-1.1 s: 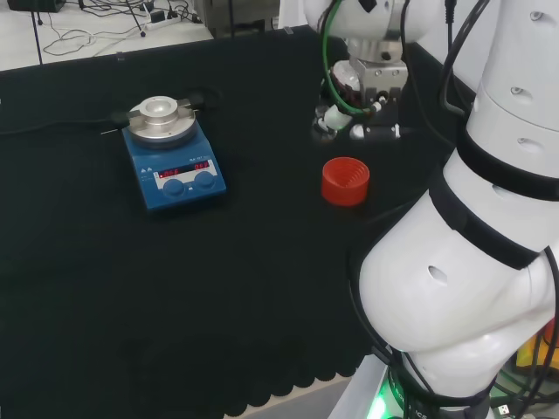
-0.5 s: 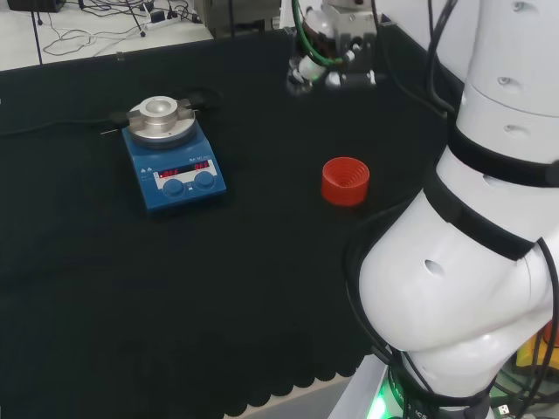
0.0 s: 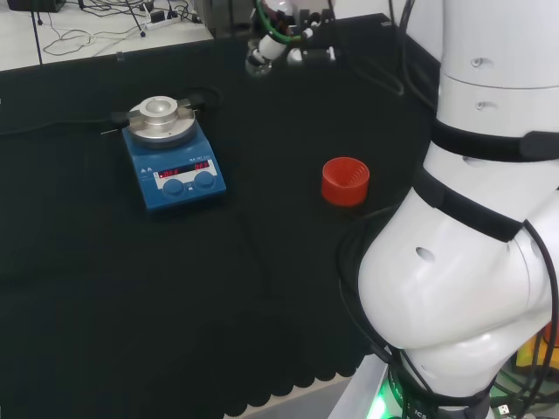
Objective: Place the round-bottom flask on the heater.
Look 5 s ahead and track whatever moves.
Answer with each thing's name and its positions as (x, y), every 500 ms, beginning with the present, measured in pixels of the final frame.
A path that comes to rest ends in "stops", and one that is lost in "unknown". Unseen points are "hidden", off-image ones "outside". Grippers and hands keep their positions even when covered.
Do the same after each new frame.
round-bottom glass flask: (258, 58) (230, 60) (209, 63) (190, 69) (174, 75) (166, 80) (163, 85) (161, 90) (158, 93) stops
robot's hand: (256, 49) (225, 51) (203, 53) (183, 58) (165, 64) (157, 68) (156, 76) (153, 79) (152, 82) stops

